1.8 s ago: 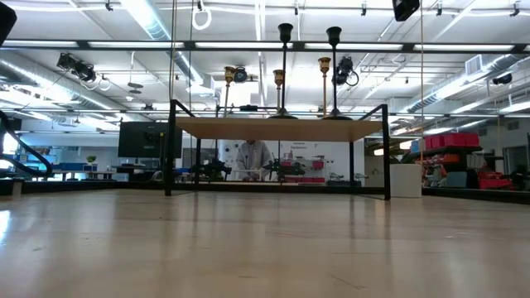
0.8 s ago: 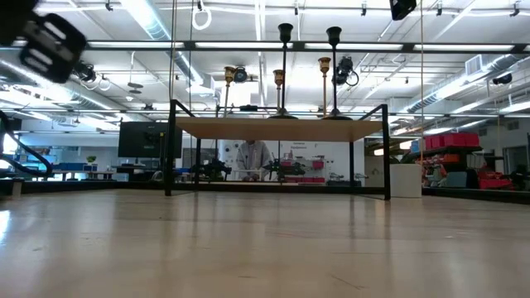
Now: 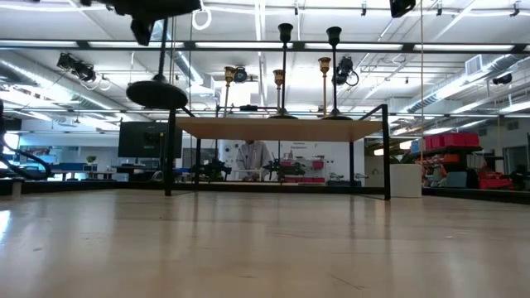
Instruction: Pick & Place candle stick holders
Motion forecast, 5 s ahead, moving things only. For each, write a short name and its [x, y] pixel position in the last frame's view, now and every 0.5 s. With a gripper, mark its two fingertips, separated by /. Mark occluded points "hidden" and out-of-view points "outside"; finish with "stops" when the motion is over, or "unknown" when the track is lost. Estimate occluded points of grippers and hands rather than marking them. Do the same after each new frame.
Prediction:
black candlestick holder: [163, 26] [197, 14] [214, 44] [223, 67] stops
robot's left gripper: [199, 4]/[199, 4] outside [236, 24]/[236, 24] [245, 58]/[245, 58] [247, 63]/[247, 63] [246, 64]/[246, 64] [244, 63]/[244, 63] [242, 67]/[245, 62] [235, 44]/[238, 33] [213, 17]/outside [169, 4]/outside

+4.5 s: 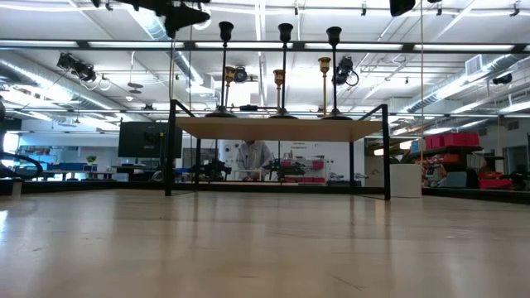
robot's left gripper: [213, 17]/outside [169, 4]/outside [148, 16]/outside [158, 60]/[153, 40] [155, 63]/[147, 45] [155, 68]/[149, 52] [153, 80]/[150, 68] [150, 90]/[149, 77] [151, 88]/[148, 74] [146, 76]/[140, 58] [147, 69]/[141, 50]
robot's right gripper: outside outside outside outside [346, 24]/[342, 34] [377, 64]/[375, 72] [396, 73]/[393, 79] [410, 65]/[406, 72] [414, 66]/[411, 73] [414, 75]/[410, 81] [413, 74]/[410, 80]

